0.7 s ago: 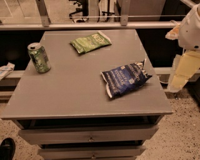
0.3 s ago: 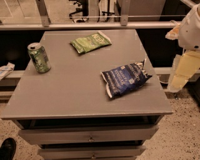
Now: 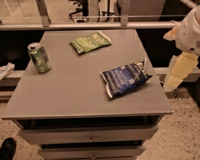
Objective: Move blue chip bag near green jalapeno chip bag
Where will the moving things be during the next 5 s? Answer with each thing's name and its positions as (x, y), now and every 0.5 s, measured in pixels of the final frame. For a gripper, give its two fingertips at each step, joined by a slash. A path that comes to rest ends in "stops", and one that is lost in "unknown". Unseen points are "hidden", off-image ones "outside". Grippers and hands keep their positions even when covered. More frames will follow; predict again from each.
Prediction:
blue chip bag: (126, 79) (126, 79) (126, 79) (126, 79) (127, 76) (129, 70) (132, 65) (130, 65) (128, 54) (125, 40) (125, 35)
robot gripper: (166, 90)/(164, 38) (156, 86)/(158, 40) (150, 86)/(153, 46) (145, 87)/(149, 53) (145, 80)/(149, 55) (148, 70)/(150, 56) (151, 59)/(151, 57) (149, 58)/(149, 56) (146, 47)/(146, 45) (142, 33)/(142, 31) (140, 28)/(140, 26)

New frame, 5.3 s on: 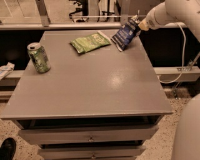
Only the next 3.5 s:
blue chip bag: (126, 34) (123, 34) (121, 34) (118, 36) (116, 37) stops
robot gripper: (139, 26)/(139, 24) (136, 27)/(137, 25) (133, 30)/(134, 28) (130, 33)/(131, 31) (126, 36)/(128, 34) (120, 44)/(128, 31) (123, 47)/(131, 31) (127, 48)/(134, 32)

